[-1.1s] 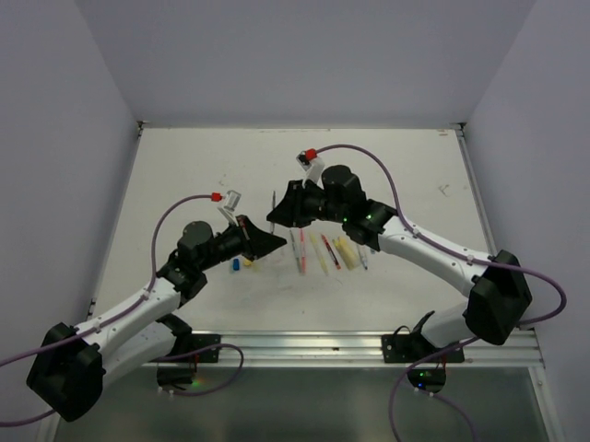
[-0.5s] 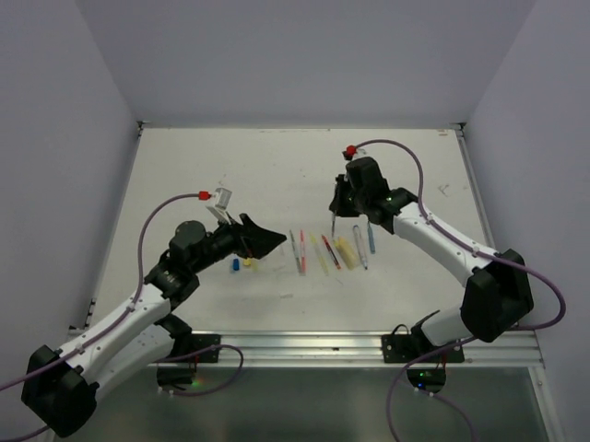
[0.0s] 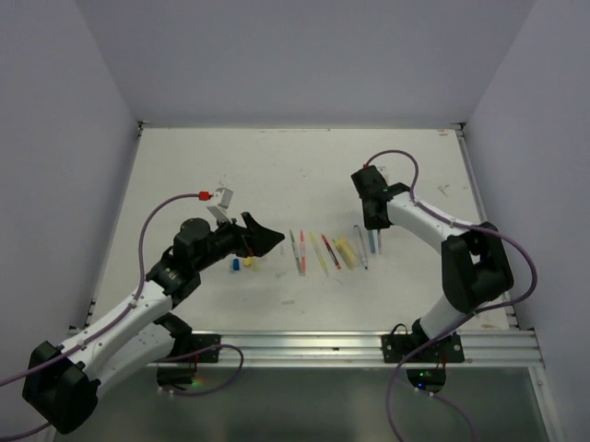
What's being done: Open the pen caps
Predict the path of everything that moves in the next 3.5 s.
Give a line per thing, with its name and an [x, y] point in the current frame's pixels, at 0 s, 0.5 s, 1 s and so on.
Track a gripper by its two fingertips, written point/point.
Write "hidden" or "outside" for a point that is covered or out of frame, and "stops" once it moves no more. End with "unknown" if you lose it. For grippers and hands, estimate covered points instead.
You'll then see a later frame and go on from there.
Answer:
thin grey-white pen: [379, 234] [382, 241] [389, 242] [396, 243] [403, 243] [403, 243] [401, 243] hidden
clear pen cap: [281, 274] [285, 279] [290, 284] [294, 290] [299, 296] [303, 300] [306, 303] [307, 305]
robot's right gripper: [379, 226]/[379, 226] [375, 234]/[381, 233] [366, 227]/[385, 224] [360, 227]/[389, 225] [357, 234]/[389, 233] [356, 236]/[387, 235] [353, 240]/[384, 239] unknown

